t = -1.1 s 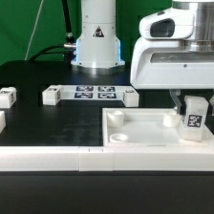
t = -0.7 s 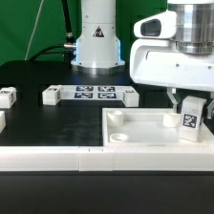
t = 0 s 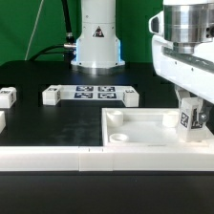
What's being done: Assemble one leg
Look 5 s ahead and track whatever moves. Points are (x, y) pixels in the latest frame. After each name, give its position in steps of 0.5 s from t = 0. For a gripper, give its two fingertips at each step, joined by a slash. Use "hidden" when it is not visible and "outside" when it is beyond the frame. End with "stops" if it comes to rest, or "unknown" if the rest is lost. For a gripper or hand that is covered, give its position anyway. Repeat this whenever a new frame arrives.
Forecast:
robot gripper: (183, 110)/(201, 122) (185, 109)/(201, 123) (179, 110)/(210, 125) (171, 114)/(212, 120) (167, 117)/(212, 114) (170, 117)/(210, 116) (175, 116)/(206, 119) (178, 114)/(204, 121) (183, 112)/(201, 123) (188, 110)/(199, 125) (184, 108)/(203, 128)

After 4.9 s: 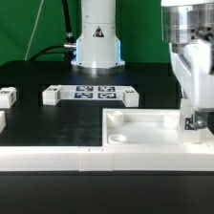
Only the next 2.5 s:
white table leg with tags: (191, 122) (191, 122) (191, 122) (191, 122) (191, 122) (181, 122)
white square tabletop: (153, 131) (153, 131) (153, 131) (153, 131) (153, 131) (146, 129)
robot gripper: (186, 108)/(200, 128) (176, 111)/(212, 126) (171, 116)/(212, 118) (173, 118)/(212, 117) (176, 118)/(207, 119) (168, 116)/(195, 121)

